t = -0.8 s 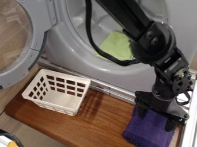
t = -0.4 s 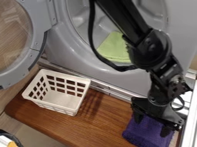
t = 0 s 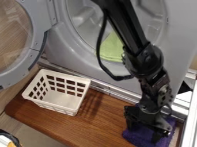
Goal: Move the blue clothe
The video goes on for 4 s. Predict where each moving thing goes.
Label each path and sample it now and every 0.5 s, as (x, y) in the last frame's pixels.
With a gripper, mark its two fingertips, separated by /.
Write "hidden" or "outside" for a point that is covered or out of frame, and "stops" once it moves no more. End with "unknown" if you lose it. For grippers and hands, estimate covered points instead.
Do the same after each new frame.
dark blue folded cloth: (151, 128) (148, 127) (145, 126) (133, 123) (115, 116) (112, 116) (110, 118) stops
black robot gripper: (130, 130)/(154, 143) (127, 130)/(150, 141) (123, 129)/(146, 139) (112, 125)/(135, 132) (95, 119)/(116, 122) (92, 119)/(113, 122) (91, 119)/(114, 123) (91, 114)/(116, 117) (92, 110)/(118, 111)

